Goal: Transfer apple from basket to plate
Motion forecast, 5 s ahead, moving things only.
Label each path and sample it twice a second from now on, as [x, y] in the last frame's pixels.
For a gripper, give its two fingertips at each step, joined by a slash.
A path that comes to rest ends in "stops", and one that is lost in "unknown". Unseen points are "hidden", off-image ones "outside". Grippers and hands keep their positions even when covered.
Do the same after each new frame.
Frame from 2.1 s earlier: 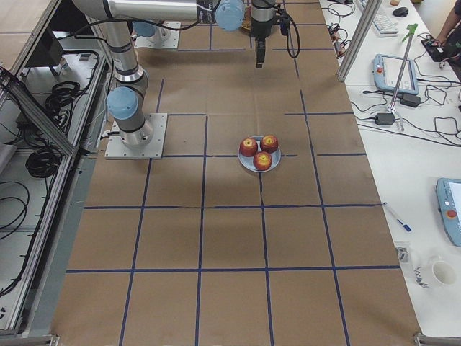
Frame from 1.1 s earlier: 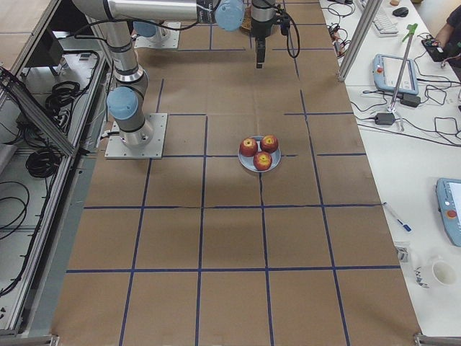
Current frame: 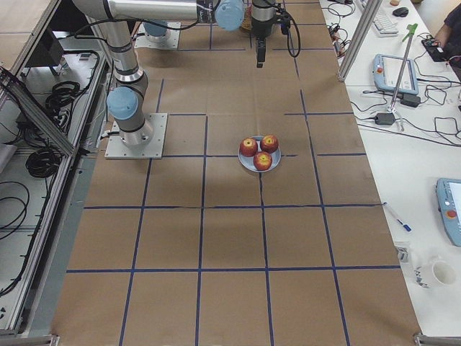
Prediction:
red-yellow apple: hidden hidden hidden hidden hidden hidden [257, 50] [257, 63] [257, 72] stops
robot's left gripper: [260, 4]/[258, 12] [263, 15]/[261, 23] [261, 18]/[258, 26] [256, 20]/[254, 27] [258, 15]/[257, 19] [258, 21]/[258, 27] [254, 52]/[253, 58] [254, 68]/[253, 74] [254, 69]/[254, 77] [254, 43]/[254, 53] outside/[243, 9]

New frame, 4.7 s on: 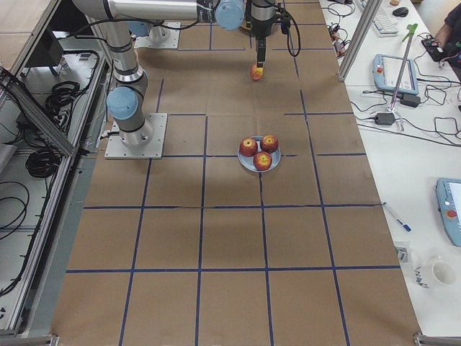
red-yellow apple: [257, 72] [257, 72] [257, 72] [257, 72] [257, 72] [257, 72] [262, 71] [267, 70] [267, 103] [264, 127] [260, 138]
robot's left gripper: [251, 24]/[250, 34] outside outside outside outside stops
robot's right gripper: [259, 52]/[260, 67] [264, 50]/[264, 64] [265, 47]/[265, 59] [262, 56]/[262, 68] [258, 66]/[258, 77] [257, 70]/[256, 81] [261, 68]/[260, 75] [267, 70]/[267, 77] [269, 102]/[271, 111] [263, 128]/[265, 138] [258, 138]/[261, 148]

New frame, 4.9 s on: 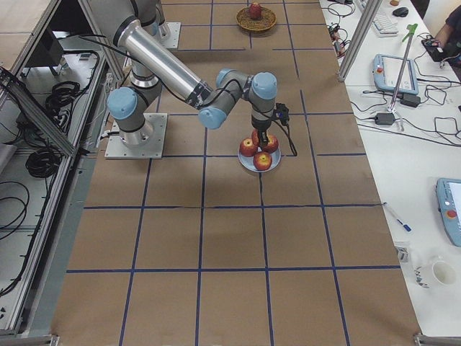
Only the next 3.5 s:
robot's right gripper: [259, 136]/[261, 146] [259, 140]/[261, 150] [260, 138]/[264, 152] [267, 128]/[272, 145] [268, 95]/[272, 113] [257, 61]/[257, 77] [253, 56]/[252, 70] [253, 56]/[252, 70]

